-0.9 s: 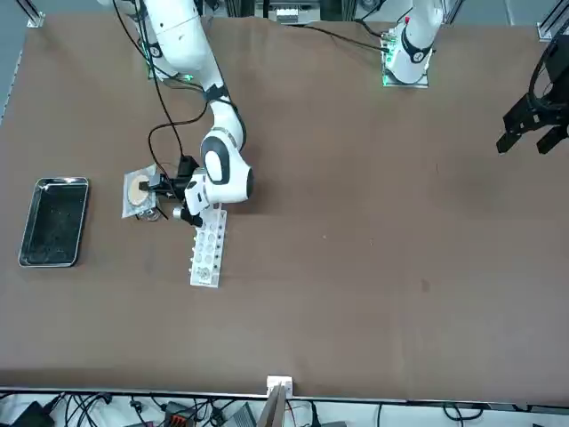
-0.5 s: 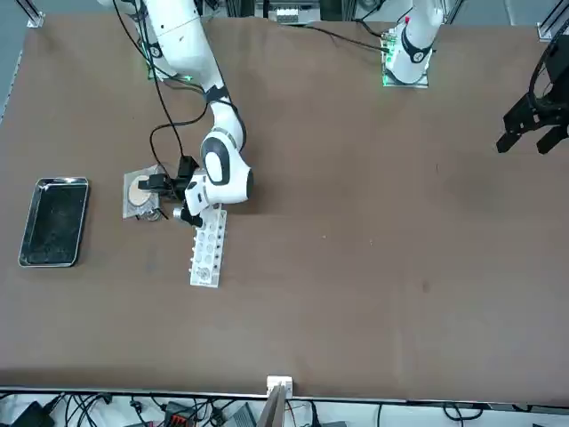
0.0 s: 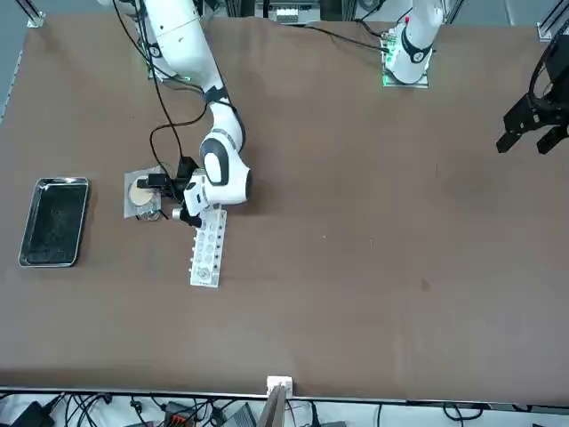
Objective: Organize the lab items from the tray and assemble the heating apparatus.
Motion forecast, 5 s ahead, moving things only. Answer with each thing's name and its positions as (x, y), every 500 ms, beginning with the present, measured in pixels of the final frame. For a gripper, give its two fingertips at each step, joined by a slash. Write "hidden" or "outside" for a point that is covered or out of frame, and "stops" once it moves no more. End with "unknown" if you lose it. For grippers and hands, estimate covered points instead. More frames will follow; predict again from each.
left gripper: (137, 183)/(140, 186) (134, 183)/(137, 186) (136, 184)/(139, 186) (139, 183)/(141, 185) (144, 181)/(147, 184) (152, 179)/(155, 182) (140, 167)/(144, 171) (117, 155)/(122, 159) (108, 160)/(113, 166) (107, 160)/(105, 167) (82, 169)/(79, 174)

